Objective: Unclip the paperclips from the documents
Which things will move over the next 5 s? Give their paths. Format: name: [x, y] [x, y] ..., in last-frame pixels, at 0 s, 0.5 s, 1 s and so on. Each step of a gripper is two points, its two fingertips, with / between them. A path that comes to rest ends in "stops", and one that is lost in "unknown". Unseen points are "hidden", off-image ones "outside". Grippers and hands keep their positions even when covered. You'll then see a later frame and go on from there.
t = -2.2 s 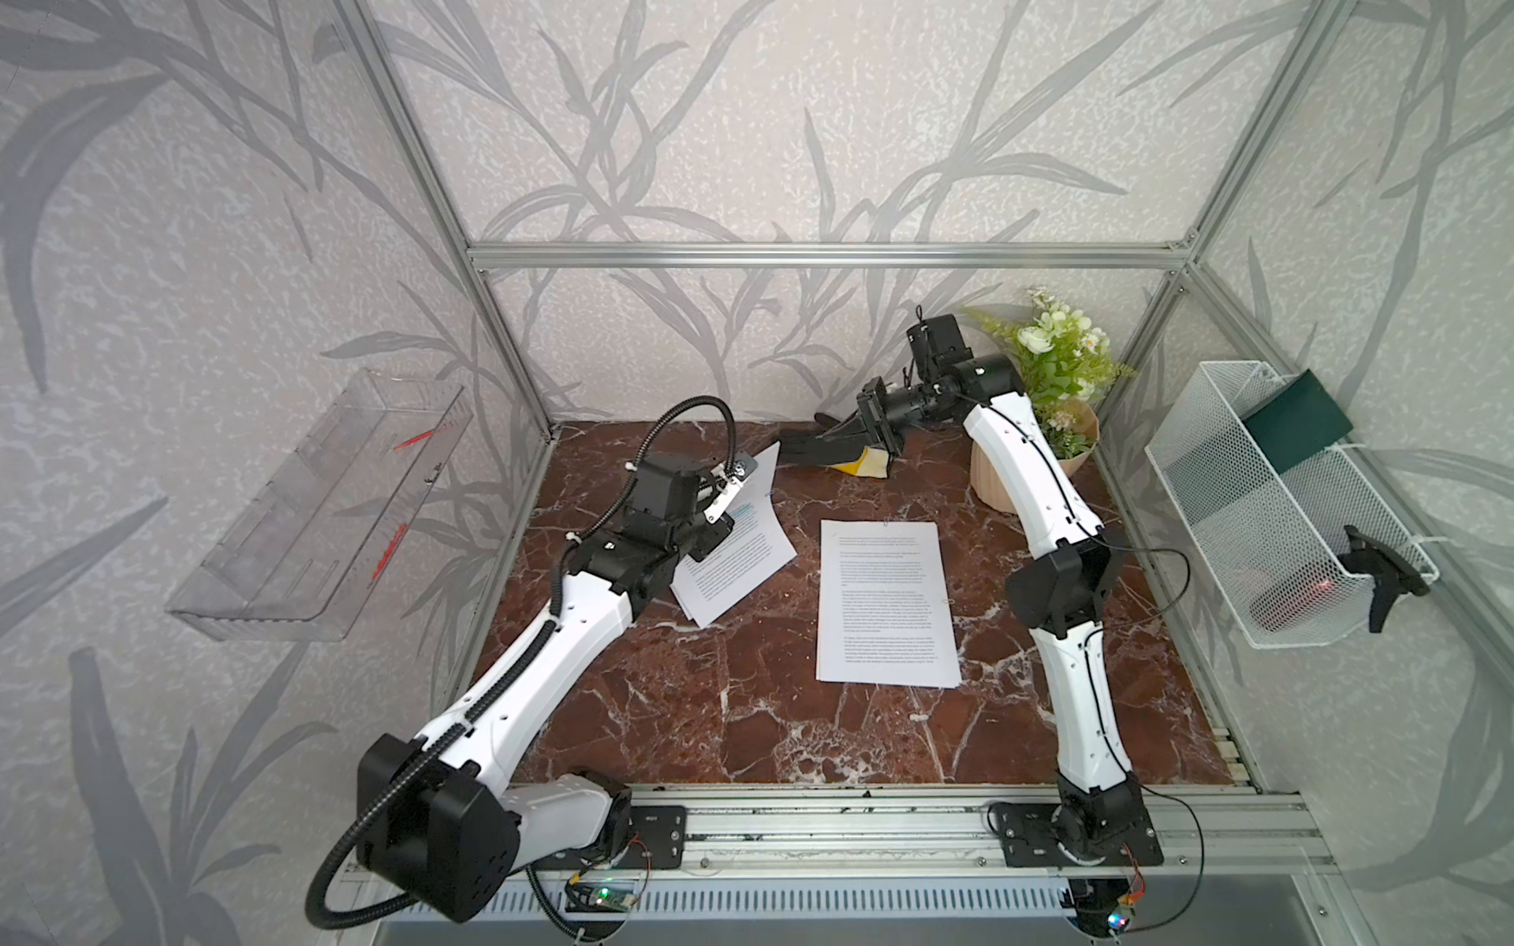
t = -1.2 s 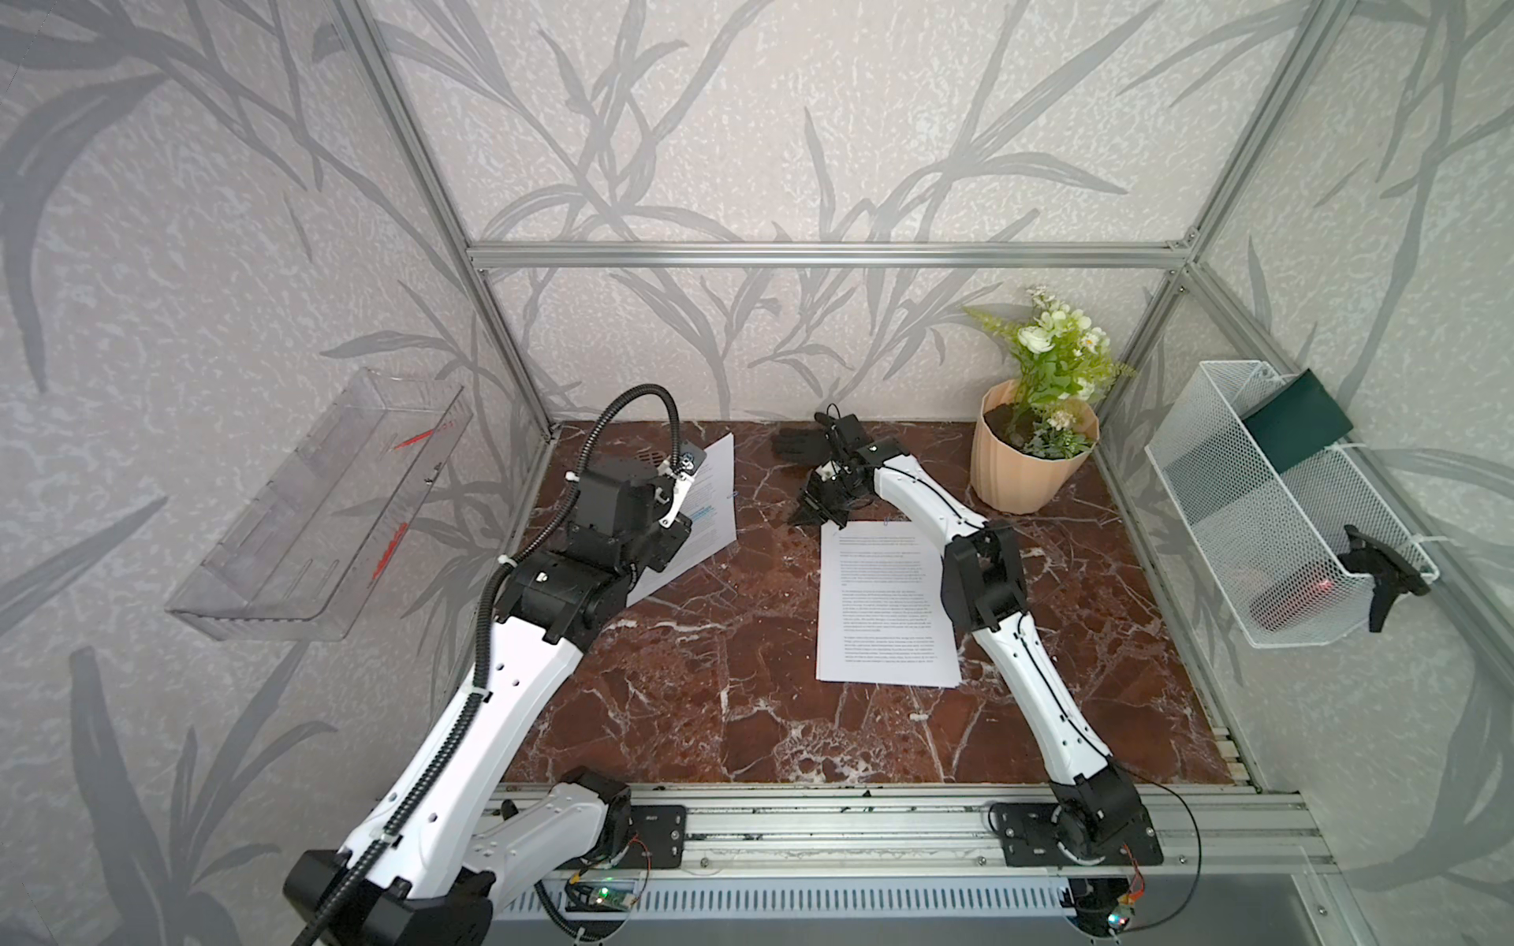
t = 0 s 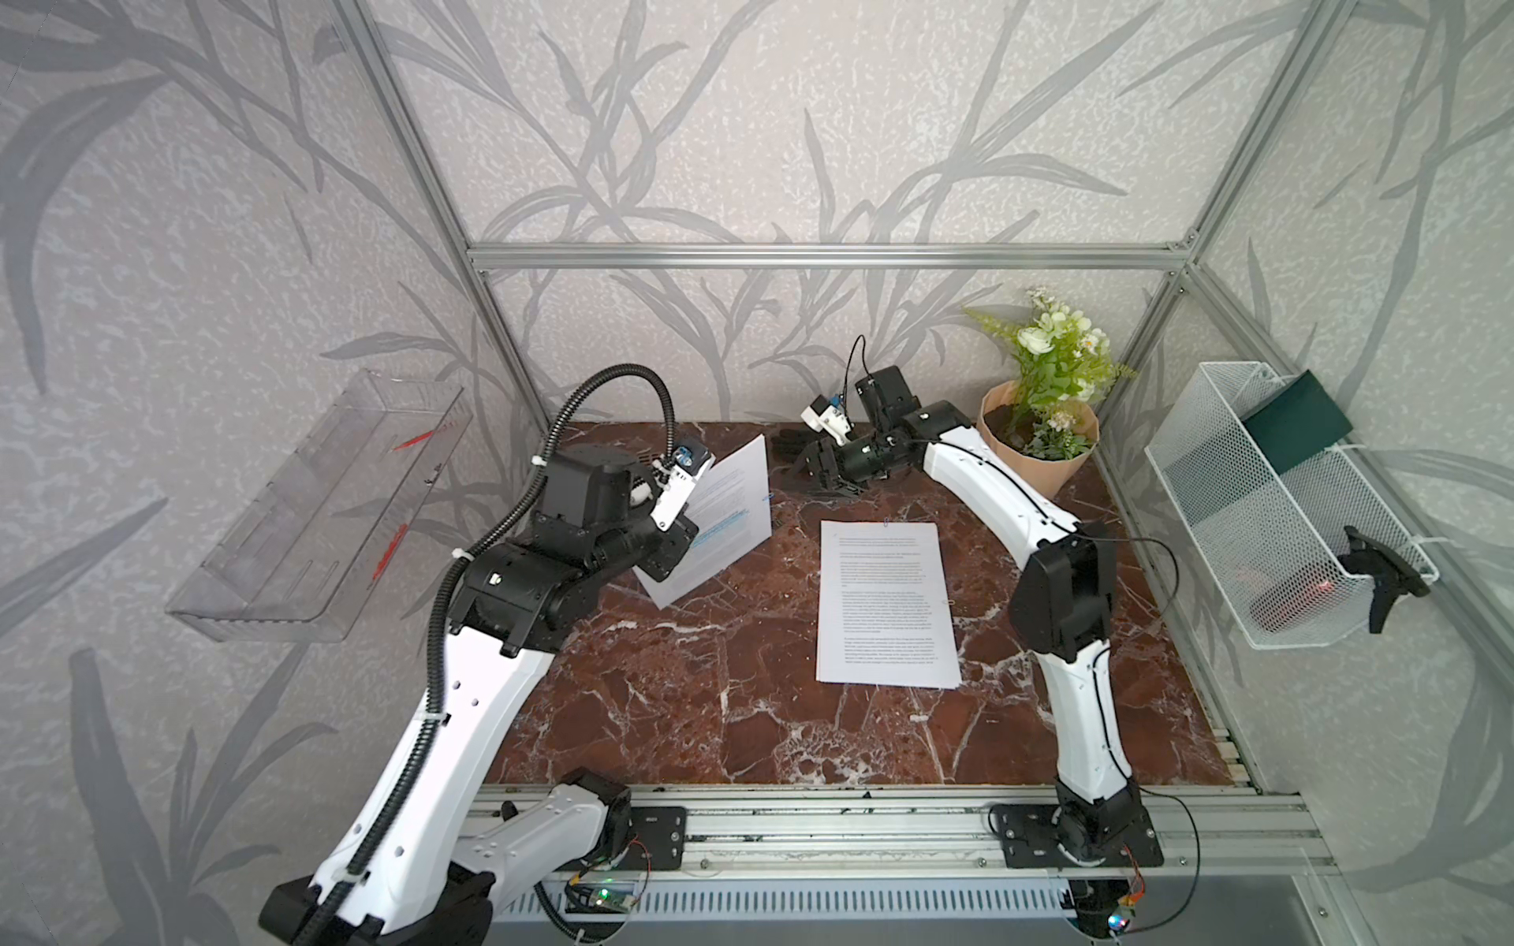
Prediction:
document with blue highlighted line: [705, 523] [745, 544] [761, 553] [761, 569] [761, 581] [762, 590] stops
robot's left gripper: [682, 505]/[684, 507] [715, 519]/[717, 521] [727, 523]/[728, 525] [739, 540]/[740, 541] [747, 546]/[748, 548] [729, 554]/[731, 556] stops
robot's right gripper: [783, 484]/[801, 491] [851, 509]/[857, 515] [866, 522]/[867, 505] [857, 501]/[852, 485] [841, 520]/[833, 502] [840, 540]/[832, 518] [847, 570]/[837, 537] [858, 588]/[847, 552] [858, 605]/[847, 571] [850, 603]/[845, 585] [848, 599]/[846, 590]

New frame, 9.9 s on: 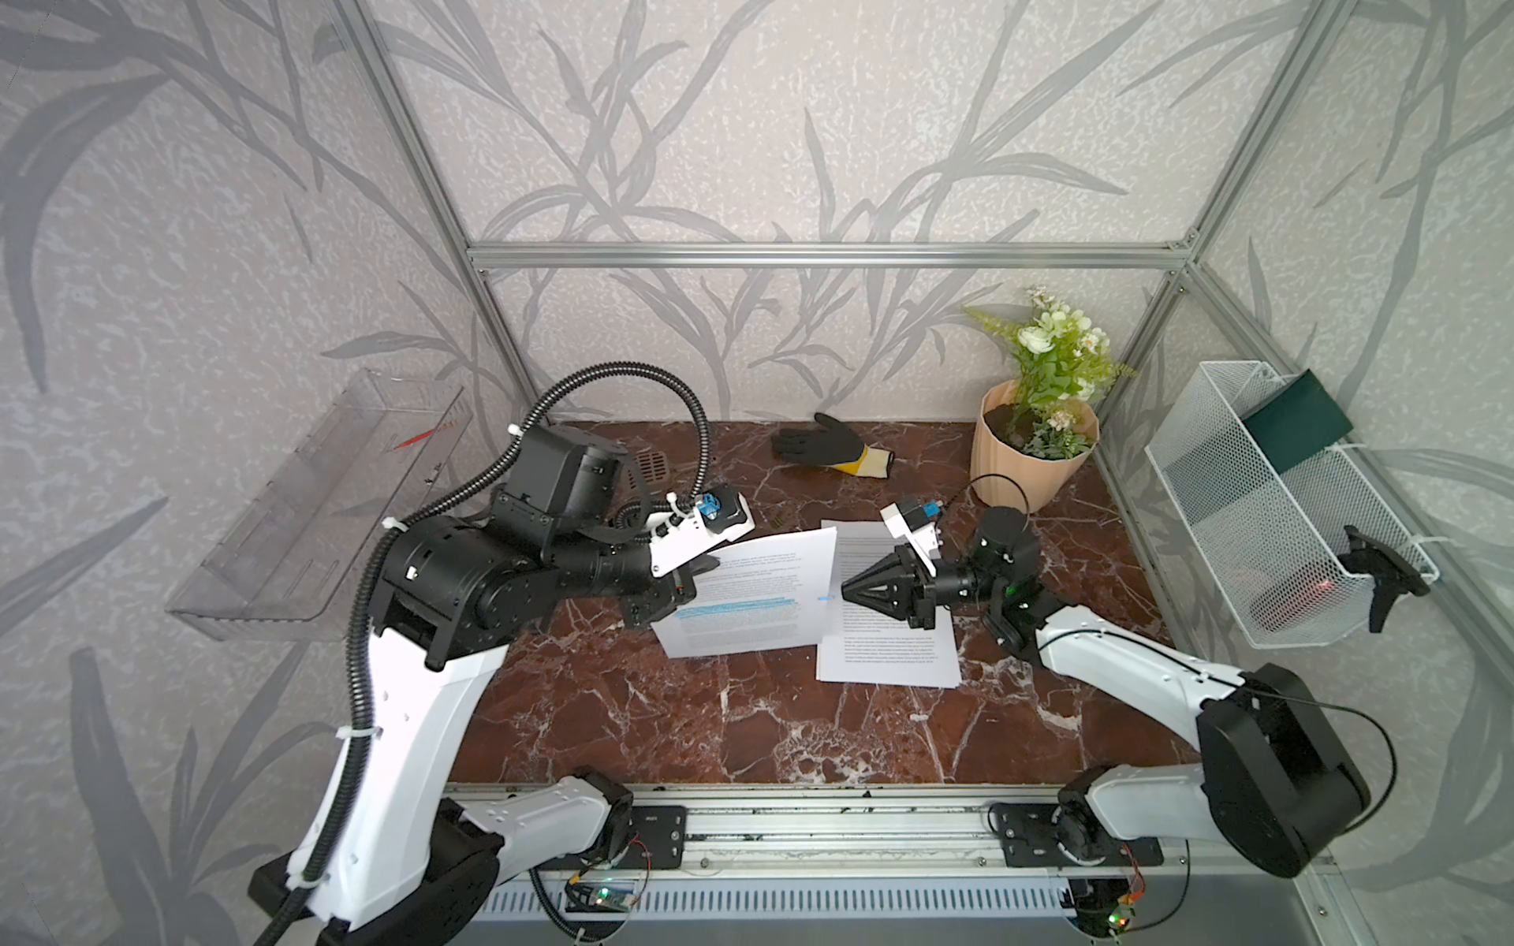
robot's right gripper: [843, 595]/[842, 591] [835, 622]/[826, 591] [825, 608]/[820, 588] [820, 597]/[819, 591] [835, 590]/[834, 586] [834, 624]/[824, 581] [836, 633]/[828, 596] [839, 635]/[835, 616] [837, 624]/[835, 613] stops

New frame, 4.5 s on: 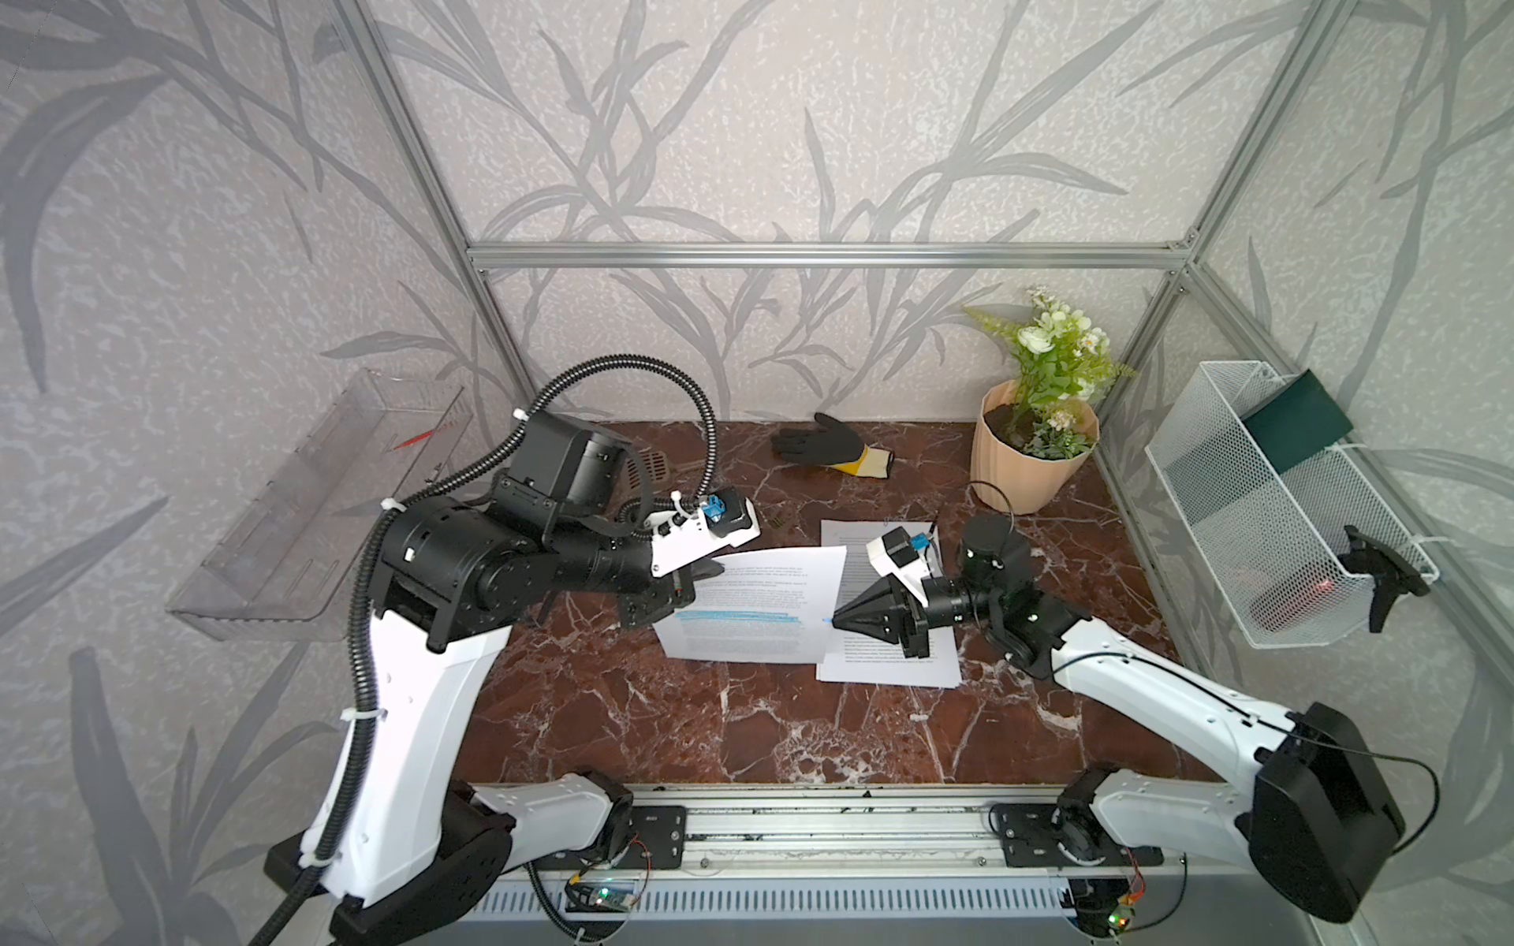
document with blue highlighted line: [748, 605] [743, 605] [737, 601] [729, 591] [707, 579] [703, 561] [703, 563] [707, 556] [696, 579] [707, 594] [703, 619]
robot's left gripper: [720, 568]/[721, 571] [717, 566]/[718, 569] [714, 564]/[714, 567] [705, 560]/[706, 563] [678, 537]/[679, 540] [684, 531]/[685, 533] [679, 530]/[681, 533] [684, 528]/[685, 530] [656, 546]/[658, 547] [674, 554]/[676, 554] [650, 571]/[652, 572]
robot's right gripper: [833, 624]/[832, 620] [830, 622]/[830, 620] [832, 616]/[832, 615] [842, 606]/[842, 605] [798, 570]/[798, 569] [772, 531]/[773, 531] [786, 531]/[787, 530] [780, 548]/[804, 536] [830, 487]/[857, 480] [859, 512]/[886, 501] [887, 549]/[919, 545]

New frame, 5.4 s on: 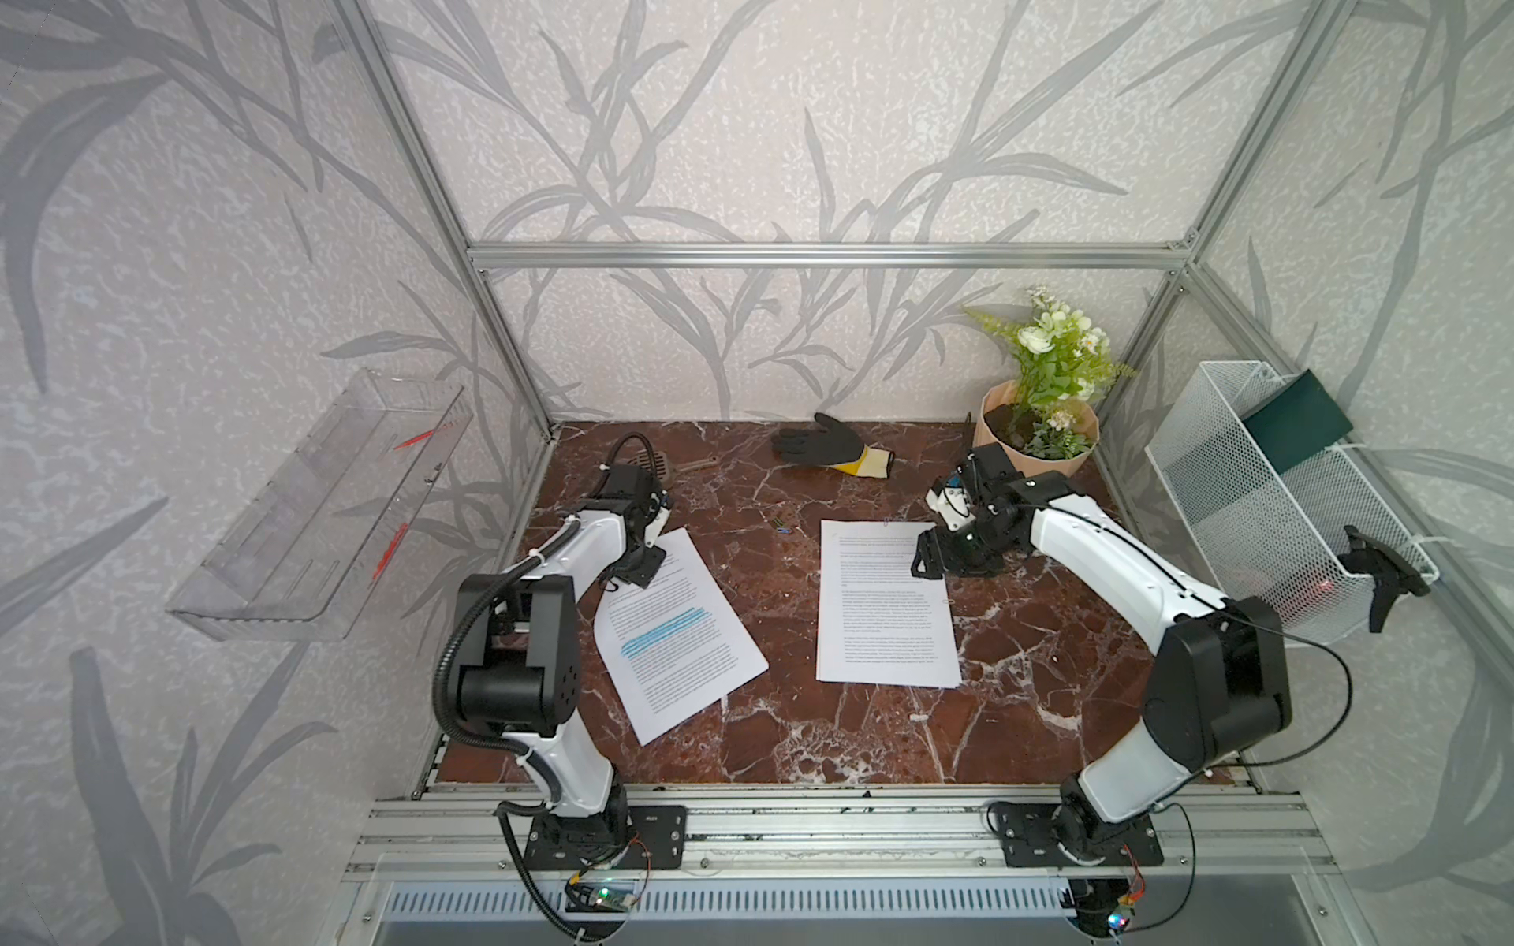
robot's left gripper: [625, 568]/[629, 570] [583, 505]/[627, 528] [711, 457]/[766, 465] [789, 506]/[834, 508] [812, 516]/[854, 515] [820, 522]/[859, 520] [836, 533]/[863, 529] [847, 528]/[857, 529] [849, 539]/[851, 539] [862, 522]/[864, 523] [874, 517]/[875, 518]
robot's right gripper: [915, 573]/[950, 572] [932, 581]/[970, 583] [920, 573]/[956, 583] [912, 578]/[945, 588] [906, 582]/[938, 594] [905, 582]/[937, 594] [905, 582]/[937, 594] [905, 582]/[937, 594] [904, 582]/[935, 594] [926, 564]/[956, 579] [939, 509]/[964, 510]

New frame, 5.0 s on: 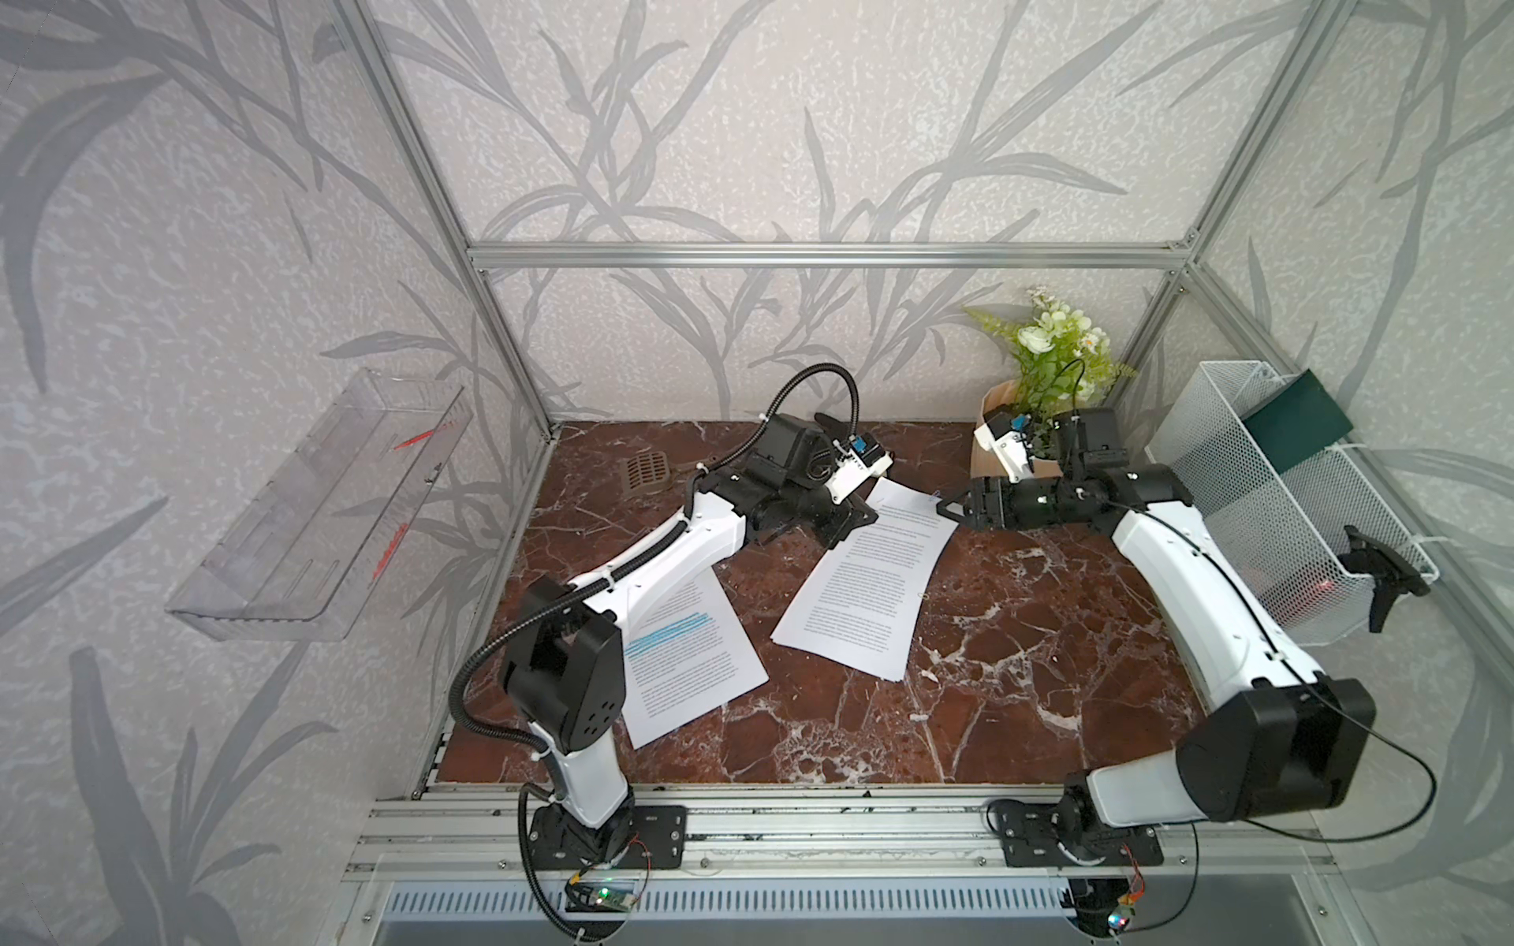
plain text document: [868, 579] [850, 571] [830, 579] [814, 587] [804, 594] [804, 594] [806, 597] [809, 604] [811, 613] [811, 627] [809, 627]
robot's left gripper: [874, 517]/[875, 518] [860, 517]/[861, 518] [833, 535]/[834, 537] [825, 543]/[825, 545] [820, 550]/[821, 552] [820, 551]/[820, 553] [818, 553]/[818, 555] [817, 555]/[818, 557] [809, 557]/[810, 559] [798, 561]/[799, 563] [797, 561]/[798, 563]
robot's right gripper: [939, 509]/[964, 510] [935, 507]/[955, 487] [933, 507]/[935, 476] [916, 555]/[913, 520] [913, 564]/[914, 536] [909, 558]/[911, 534] [895, 550]/[896, 534] [895, 541]/[895, 535] [894, 541]/[894, 540] [893, 554]/[893, 553] [892, 560]/[892, 559]

